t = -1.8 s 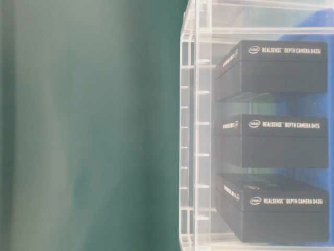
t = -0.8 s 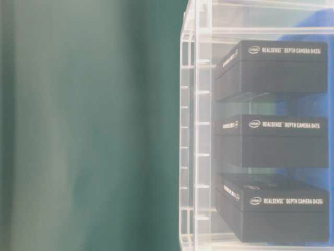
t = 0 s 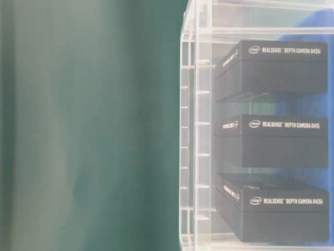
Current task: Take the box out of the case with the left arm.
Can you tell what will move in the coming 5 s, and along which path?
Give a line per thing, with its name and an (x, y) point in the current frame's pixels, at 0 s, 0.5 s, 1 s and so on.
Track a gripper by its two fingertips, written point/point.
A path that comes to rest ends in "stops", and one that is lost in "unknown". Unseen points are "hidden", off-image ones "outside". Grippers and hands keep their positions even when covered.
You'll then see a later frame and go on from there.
robot's left gripper: outside outside outside outside outside outside outside outside outside (112, 236)/(102, 173) (128, 174)/(117, 111)

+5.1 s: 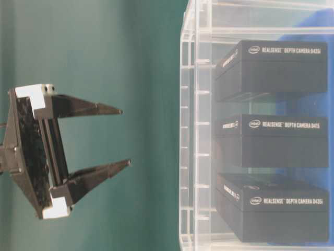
black RealSense D415 box: (272, 141) (272, 141) (272, 141) (272, 141) (272, 141) (272, 141) (272, 141) (272, 141) (272, 141) (268, 140) (246, 135)
robot's left gripper: (129, 168)/(117, 105) (133, 161)/(121, 98) (133, 161)/(122, 99) (133, 161)/(122, 99) (149, 163)/(140, 101) (189, 167)/(184, 105) (216, 173)/(212, 111) (227, 172)/(222, 111) (239, 171)/(235, 111) (239, 164)/(235, 114) (239, 155)/(234, 111)

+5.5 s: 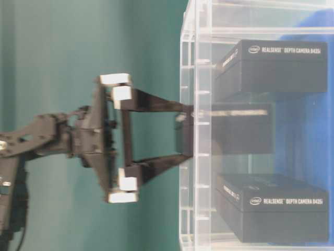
black RealSense D415 box: (224, 130) (128, 124) (100, 134) (102, 132) (104, 132) (94, 124) (96, 121) (116, 125) (137, 130) (217, 142) (298, 154)
robot's left gripper: (195, 153)/(191, 109) (113, 150)/(107, 106) (87, 159)/(80, 114) (89, 157)/(82, 112) (91, 157)/(84, 112) (87, 154)/(79, 105) (64, 161)/(53, 90) (44, 172)/(29, 86) (104, 172)/(94, 89) (268, 178)/(259, 92) outside

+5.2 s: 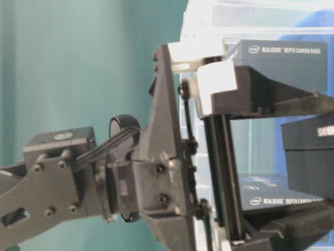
black RealSense D415 box: (331, 159) (329, 151) (329, 147) stops
robot's left gripper: outside outside outside (280, 185)/(255, 66) (138, 191)/(107, 76) (140, 232)/(114, 121) outside outside outside outside outside

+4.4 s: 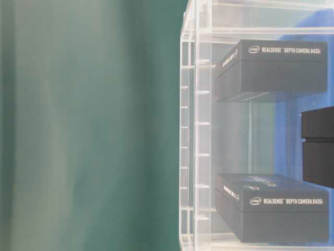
robot's left gripper: outside outside outside outside/(126, 246) (139, 227)/(131, 168) (140, 225)/(135, 166) (140, 224)/(135, 165) (145, 223)/(139, 165) (146, 222)/(140, 163) (170, 229)/(167, 170) (208, 227)/(205, 168)

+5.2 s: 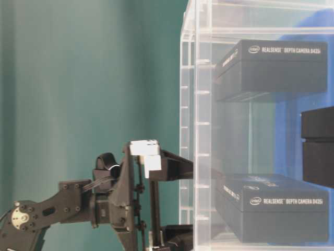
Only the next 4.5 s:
black RealSense D435i box: (272, 208) (272, 208) (272, 207) (266, 200) (259, 193) (203, 191) (119, 196) (99, 199) stops
black RealSense D435i box: (271, 71) (271, 71) (271, 71) (271, 68) (271, 65) stops
clear plastic case: (258, 128) (258, 128) (258, 128) (258, 125) (258, 123) stops
robot's left gripper: (221, 229)/(219, 171) (234, 230)/(232, 171) (243, 225)/(242, 166) (244, 214)/(241, 169) (242, 212)/(238, 166) (178, 206)/(171, 159) (93, 217)/(83, 170) (85, 218)/(76, 171) stops

